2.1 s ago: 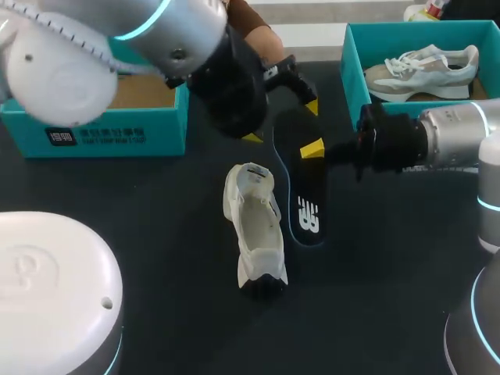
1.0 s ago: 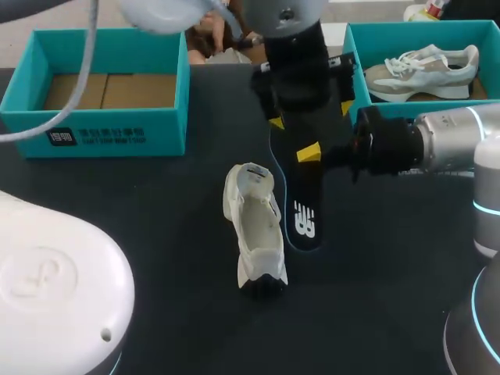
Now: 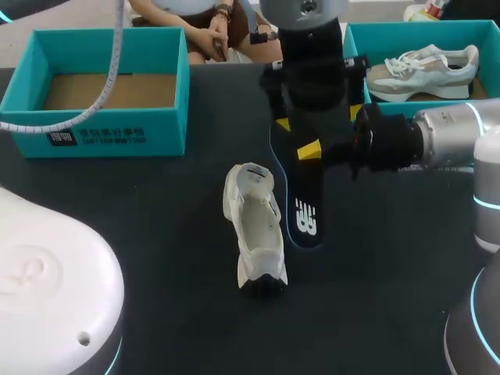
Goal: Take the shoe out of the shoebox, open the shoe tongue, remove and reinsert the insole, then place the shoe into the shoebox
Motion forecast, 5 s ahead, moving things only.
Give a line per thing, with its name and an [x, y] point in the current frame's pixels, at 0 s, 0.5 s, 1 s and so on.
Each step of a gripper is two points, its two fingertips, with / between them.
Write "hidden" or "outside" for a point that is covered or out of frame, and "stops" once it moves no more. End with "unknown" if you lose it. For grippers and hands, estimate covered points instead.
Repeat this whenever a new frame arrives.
black insole: [300, 177] [302, 178] [305, 181] [308, 183] [314, 180] [316, 180] [313, 180] [305, 182] [300, 185] stops
robot's left gripper: [346, 118]/[291, 129] [349, 114]/[295, 133] [317, 117]/[268, 143] [297, 121]/[255, 152] [282, 129]/[250, 166] [266, 130]/[247, 168] [259, 133]/[250, 169] [265, 142]/[263, 173] [289, 138]/[289, 168] [299, 147]/[298, 158] [302, 152]/[302, 158]
robot's right gripper: [298, 159]/[298, 161] [299, 161]/[299, 162] [302, 161]/[302, 163] [306, 166]/[306, 167] [312, 161]/[312, 162] [315, 162]/[315, 163] [313, 160]/[313, 161] [308, 161]/[308, 163] [299, 165]/[299, 167] stops

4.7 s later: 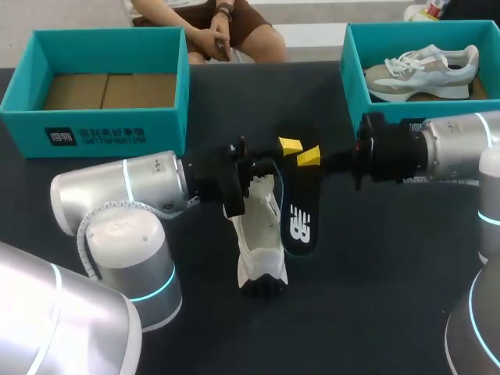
black insole: [298, 186] [298, 187] [286, 195] [272, 194] [260, 193] [260, 193] [260, 194] [251, 181] [228, 190] [231, 210] [234, 227]
robot's left gripper: [301, 149]/[300, 159] [302, 154]/[302, 156] [291, 159]/[290, 162] [270, 165]/[270, 168] [267, 164]/[267, 167] [267, 165]/[267, 168] [267, 164]/[267, 168] [259, 163]/[259, 167] [240, 182]/[241, 186] [232, 208]/[233, 212] [243, 225]/[243, 228]
robot's right gripper: [297, 166]/[297, 167] [297, 167]/[297, 169] [319, 158]/[320, 181] [333, 155]/[340, 168] [324, 159]/[334, 160] [307, 176]/[312, 155] [311, 180]/[304, 147] [319, 192]/[309, 149] [329, 210]/[318, 167] [325, 224]/[310, 181] [319, 234]/[307, 192]

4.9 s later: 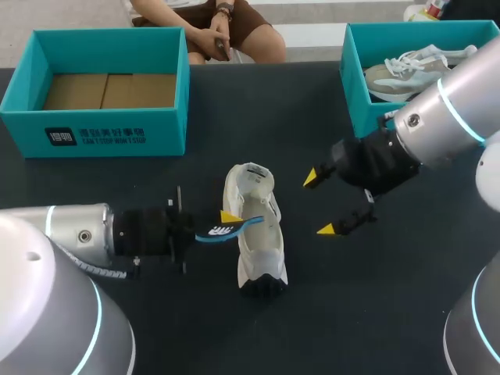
black insole: [234, 227] [236, 230] [239, 233] [241, 236] [241, 240] [246, 244] [252, 244] [254, 246] [255, 249] [255, 252] [260, 247]
robot's left gripper: [242, 225]/[242, 228] [244, 223]/[245, 227] [248, 223]/[248, 227] [252, 227]/[252, 230] [250, 231]/[250, 234] [254, 236]/[254, 239] [258, 235]/[258, 238] [262, 232]/[262, 235] [264, 240]/[264, 244] [261, 243]/[261, 246] [264, 240]/[264, 243]
robot's right gripper: [321, 234]/[308, 192] [318, 233]/[306, 191] [320, 230]/[309, 187] [314, 233]/[304, 192] [294, 239]/[284, 199] [290, 239]/[281, 200] stops

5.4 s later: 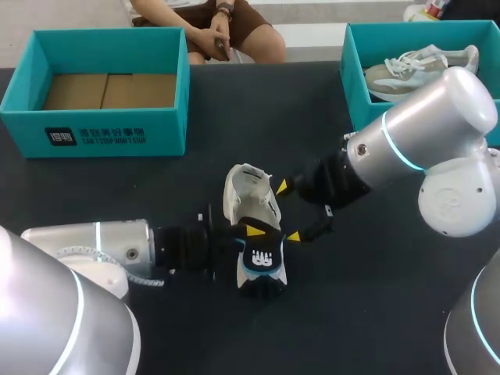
black insole: [260, 243] [263, 248] [264, 251] [263, 253] [261, 245] [262, 234] [263, 234] [264, 233] [265, 235] [265, 239] [266, 243]
robot's left gripper: [263, 237]/[263, 240] [264, 228]/[265, 236] [264, 223]/[266, 238] [261, 230]/[262, 242] [257, 242]/[257, 245] [260, 235]/[260, 238] [263, 238]/[264, 241] [260, 236]/[261, 238] [261, 216]/[264, 240] [259, 223]/[262, 245] [253, 226]/[255, 246]

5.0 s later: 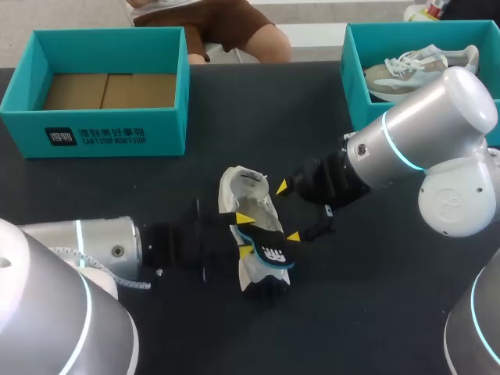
black insole: [266, 243] [265, 234] [262, 229] [264, 231] [263, 229] [260, 227] stops
robot's left gripper: [253, 226]/[255, 246] [257, 238]/[257, 241] [253, 237]/[253, 239] [259, 225]/[259, 239] [260, 231]/[261, 240] [254, 239]/[254, 241] [260, 226]/[261, 243] [261, 233]/[262, 245] [256, 240]/[256, 242] [262, 225]/[262, 244] [264, 241]/[264, 248]

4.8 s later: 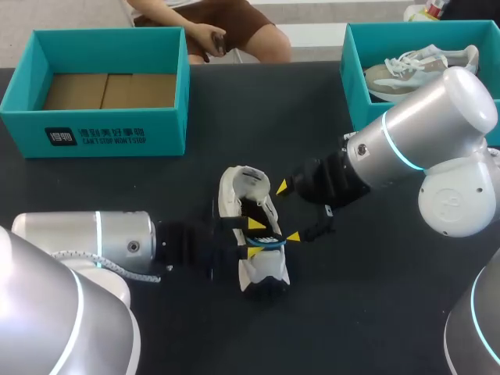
robot's left gripper: [263, 229]/[263, 248] [260, 243]/[260, 245] [263, 236]/[262, 247] [266, 237]/[265, 252] [264, 249]/[264, 251] [262, 235]/[262, 250] [259, 213]/[259, 258] [257, 216]/[258, 256] [257, 216]/[259, 247] [238, 196]/[240, 236] [234, 171]/[222, 219]

